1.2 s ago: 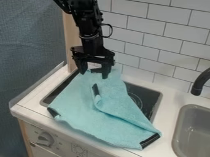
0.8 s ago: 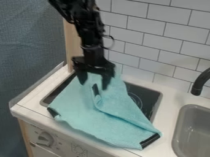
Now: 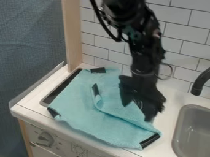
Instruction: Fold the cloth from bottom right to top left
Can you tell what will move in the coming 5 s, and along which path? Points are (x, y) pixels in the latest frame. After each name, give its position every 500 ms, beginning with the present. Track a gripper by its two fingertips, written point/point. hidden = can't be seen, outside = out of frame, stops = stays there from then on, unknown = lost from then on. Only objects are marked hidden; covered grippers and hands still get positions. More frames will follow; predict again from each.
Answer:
light blue cloth: (101, 109) (101, 109) (102, 109) (102, 109) (104, 110) (106, 110) (103, 105) (100, 102) (97, 99) stops
black robot gripper: (125, 106)/(148, 122) (132, 121)/(152, 138) (136, 129)/(150, 141) (141, 138)/(149, 144) (146, 143)/(150, 146) (150, 140)/(154, 143) (142, 121)/(145, 123) (125, 107)/(129, 108) (109, 93)/(112, 93) (100, 85)/(107, 86) (95, 81)/(108, 84)

